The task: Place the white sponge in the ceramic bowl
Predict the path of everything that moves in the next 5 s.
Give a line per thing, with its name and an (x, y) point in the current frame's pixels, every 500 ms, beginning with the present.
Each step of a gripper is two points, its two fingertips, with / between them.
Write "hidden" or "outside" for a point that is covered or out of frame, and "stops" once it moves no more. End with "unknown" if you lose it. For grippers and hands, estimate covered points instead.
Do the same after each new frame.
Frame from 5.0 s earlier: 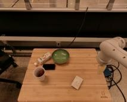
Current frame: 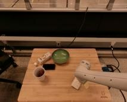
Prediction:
white sponge: (77, 83) (77, 81) (77, 80) (77, 79) (77, 77) (77, 76) (77, 75) (77, 73) (77, 72) (77, 71) (77, 69)
robot's right gripper: (86, 89)/(76, 77) (85, 89)/(76, 78) (85, 89)/(76, 78) (85, 90)/(75, 79) (83, 88)/(77, 81) (80, 85)/(79, 84) (81, 81)/(80, 80) (81, 77)/(80, 76) (81, 75)/(80, 74) (81, 72)/(81, 71) (80, 69)/(79, 68)

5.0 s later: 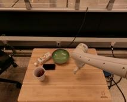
white sponge: (77, 69) (76, 68) (74, 66) (73, 65) (72, 63) (71, 62) (70, 60) (68, 58) (67, 57) (67, 57) (66, 55)
robot's right gripper: (80, 69)/(79, 68) (78, 66)/(77, 65) (76, 63)/(75, 62) (74, 61)/(73, 60) (72, 59)/(71, 58) (71, 57)/(70, 57) (70, 56)/(69, 56) (70, 56)/(69, 55) (70, 56)/(69, 55) (70, 56)/(70, 55) (69, 55)/(68, 54)

